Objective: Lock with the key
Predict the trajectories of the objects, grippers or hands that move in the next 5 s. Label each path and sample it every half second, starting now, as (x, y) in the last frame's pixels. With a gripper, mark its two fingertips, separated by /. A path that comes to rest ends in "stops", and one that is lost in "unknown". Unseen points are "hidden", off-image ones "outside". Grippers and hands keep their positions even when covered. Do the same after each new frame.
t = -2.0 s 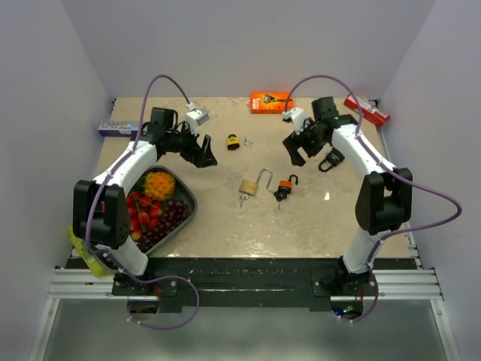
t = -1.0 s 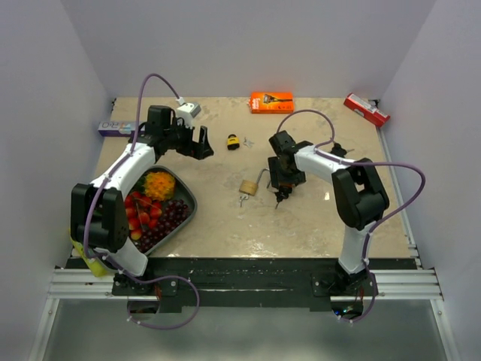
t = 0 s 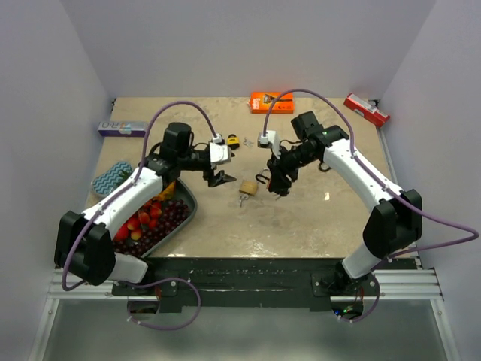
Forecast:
orange padlock: (269, 183) (268, 183) (267, 183) (267, 182) (268, 181) (268, 181) (265, 173) (269, 167) (268, 163) stops
black-headed keys: (283, 193) (287, 196) (286, 193) (284, 195) (284, 194) (283, 193) (280, 185) (282, 175) hidden hidden (283, 177)
robot's left gripper: (234, 155)/(235, 177) (252, 171)/(251, 188) (258, 172)/(257, 181) (259, 177)/(259, 180) (260, 174)/(260, 179) (260, 176)/(260, 177) (257, 171)/(257, 172) (260, 163)/(260, 164) (261, 161)/(261, 162) (255, 157)/(255, 165) (255, 157)/(255, 160)
robot's right gripper: (270, 188)/(272, 180) (269, 190)/(269, 181) (267, 190)/(267, 180) (268, 189)/(267, 179) (267, 189)/(267, 179) (267, 188)/(267, 178) (270, 172)/(277, 149) (274, 182)/(274, 157) (270, 170)/(271, 165) stops

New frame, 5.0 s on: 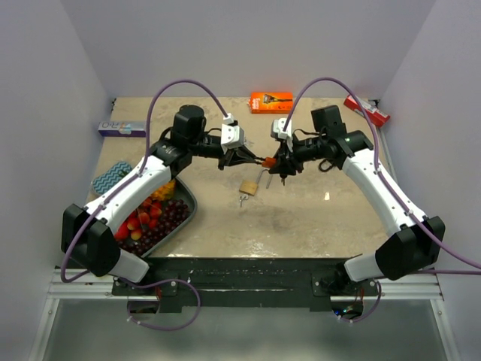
robot's left gripper: (255, 158)/(255, 159) (256, 158)/(256, 159) (259, 155)/(259, 157) (261, 154)/(261, 155) (260, 159)/(260, 161) (261, 157)/(262, 158) (262, 157)/(262, 159) (262, 166)/(262, 167) (262, 163)/(262, 165) (261, 167)/(261, 168) (262, 169)/(262, 171)
robot's right gripper: (270, 170)/(270, 163) (269, 168)/(270, 162) (269, 167)/(269, 160) (267, 167)/(268, 161) (266, 173)/(266, 168) (268, 171)/(269, 165) (268, 171)/(269, 165) (267, 176)/(267, 170) stops

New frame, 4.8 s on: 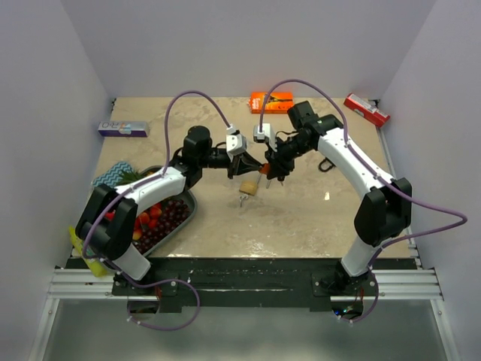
orange padlock: (265, 168) (263, 165) (260, 165) (259, 165) (255, 160) (239, 147) (234, 154) (229, 161) (229, 166) stops
black-headed keys: (280, 178) (277, 176) (273, 173) (272, 174) (270, 171) (262, 153) (256, 155) (249, 157) (248, 158) hidden hidden
robot's left gripper: (263, 169)/(263, 171) (257, 162)/(257, 164) (253, 162)/(253, 163) (253, 161)/(253, 162) (245, 152)/(245, 153) (232, 144)/(233, 145) (228, 149)/(228, 150) (223, 158)/(224, 158) (224, 161)/(225, 161) (228, 163)/(228, 164) (230, 163)/(230, 163)
robot's right gripper: (264, 176)/(264, 170) (262, 173)/(262, 165) (268, 170)/(268, 152) (270, 174)/(270, 166) (273, 167)/(273, 167) (262, 143)/(262, 143) (244, 150)/(244, 150) (243, 158)/(251, 153) (240, 153)/(250, 134) (233, 174)/(238, 154) (231, 176)/(234, 164)

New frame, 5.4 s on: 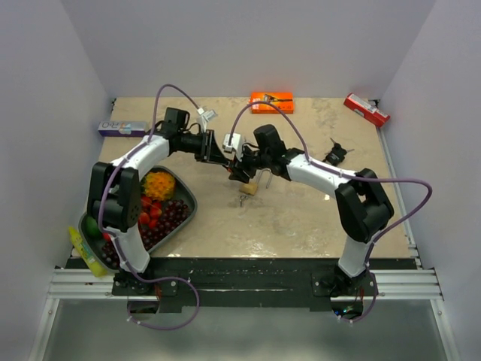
brass padlock: (253, 184) (253, 184) (253, 184) (253, 184) (253, 184) (253, 184) (253, 184) (253, 184) (253, 184) (259, 186) (273, 191)
small silver keys: (243, 199) (243, 199) (243, 199) (243, 199) (243, 199) (243, 199) (243, 199) (243, 199) (243, 199) (256, 199) (281, 201)
robot's left gripper: (225, 162)/(228, 162) (180, 138)/(191, 136) (177, 148)/(188, 145) (176, 148)/(187, 145) (176, 148)/(187, 145) (182, 142)/(194, 145) (189, 143)/(201, 149) (177, 145)/(190, 149) (174, 144)/(187, 148) (174, 142)/(187, 147) (182, 142)/(193, 147)
robot's right gripper: (230, 176)/(233, 165) (226, 175)/(235, 171) (224, 165)/(235, 164) (227, 166)/(240, 166) (225, 166)/(242, 166) (229, 164)/(249, 150) (248, 184)/(271, 179) (234, 184)/(258, 182) (237, 189)/(259, 187) (261, 191)/(276, 187) (272, 201)/(286, 185)

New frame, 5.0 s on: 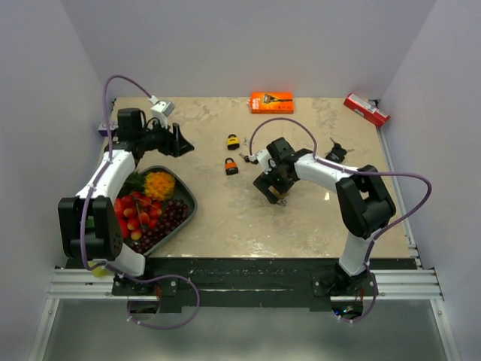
brass padlock: (274, 191) (276, 190) (268, 188) (262, 187) (260, 187) (259, 181) (257, 172) (259, 172) stops
small silver keys: (283, 202) (282, 202) hidden hidden hidden hidden hidden hidden hidden (279, 182) hidden
robot's left gripper: (182, 142)/(193, 147) (186, 140)/(198, 146) (193, 133)/(206, 147) (225, 157)/(227, 179) (247, 174)/(246, 189) (248, 181)/(248, 182) (245, 173)/(245, 174) (245, 172)/(245, 173) (245, 170)/(245, 172) (246, 171)/(246, 172) (250, 171)/(250, 172)
robot's right gripper: (272, 201)/(286, 184) (273, 199)/(286, 189) (275, 196)/(283, 186) (271, 199)/(272, 185) (269, 196)/(268, 181) (268, 195)/(267, 180) (267, 184)/(274, 157) (268, 187)/(274, 160) (263, 183)/(265, 167) (261, 178)/(262, 174) (263, 179)/(263, 174)

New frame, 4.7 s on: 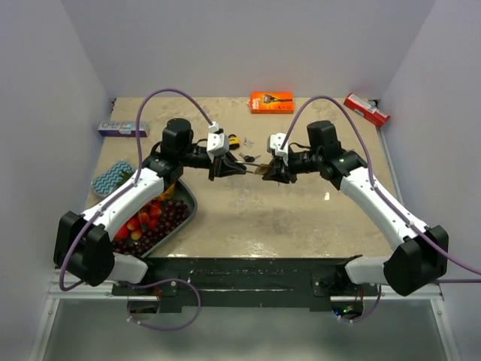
brass padlock: (259, 168) (260, 168) (260, 166) (259, 167) (258, 172) (258, 176) (258, 178) (256, 176) (249, 174) (240, 173) (232, 172)
small silver keys: (279, 182) hidden hidden hidden hidden (274, 182) (274, 183) (274, 185) (272, 188) (264, 192) (257, 196)
robot's left gripper: (247, 169)/(247, 171) (252, 169)/(252, 170) (255, 169)/(255, 170) (255, 170)/(255, 171) (252, 173)/(252, 175) (249, 181)/(249, 182) (247, 178)/(247, 179) (248, 178)/(248, 179) (234, 166)/(234, 167) (226, 169)/(226, 170) (221, 173)/(221, 174)
robot's right gripper: (262, 177)/(262, 172) (262, 176)/(262, 172) (260, 175)/(261, 170) (258, 175)/(260, 169) (259, 180)/(260, 175) (272, 188)/(274, 166) (274, 189)/(275, 174) (272, 180)/(272, 180) (280, 193)/(280, 193) (264, 188)/(264, 188) (259, 193)/(260, 193)

